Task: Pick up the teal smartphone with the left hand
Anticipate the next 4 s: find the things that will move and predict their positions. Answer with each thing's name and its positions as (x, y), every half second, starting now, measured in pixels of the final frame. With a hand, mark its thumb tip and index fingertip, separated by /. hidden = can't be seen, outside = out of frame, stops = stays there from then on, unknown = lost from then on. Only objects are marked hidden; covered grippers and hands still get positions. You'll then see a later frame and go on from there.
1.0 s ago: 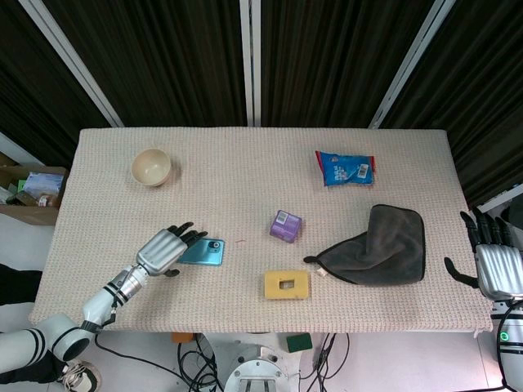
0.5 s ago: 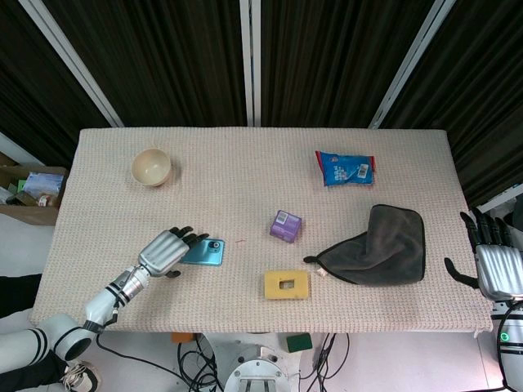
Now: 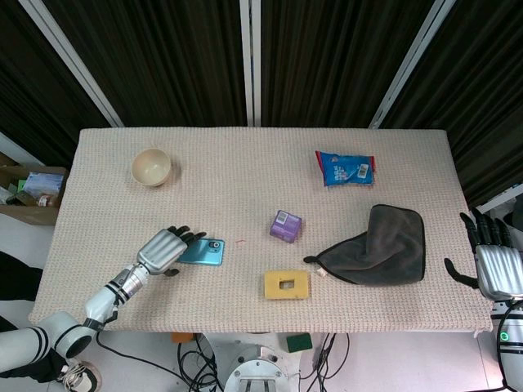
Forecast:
teal smartphone: (195, 251) (195, 251) (196, 250) (198, 248) (199, 244) (203, 234) (206, 222) (209, 219) (210, 217)
left robot hand: (178, 271)/(205, 234) (182, 265)/(209, 231) (188, 262)/(212, 229) (190, 261)/(207, 237) (192, 254)/(203, 232) (196, 240)/(206, 221) (199, 227)/(210, 208) (183, 225)/(199, 186) (127, 256)/(129, 205)
right robot hand: (446, 260)/(461, 214) (445, 261)/(460, 216) (446, 261)/(460, 216) (446, 261)/(459, 216) (447, 259)/(461, 215) (448, 258)/(462, 214) (448, 258)/(463, 214) (451, 258)/(466, 213) (462, 271)/(475, 224)

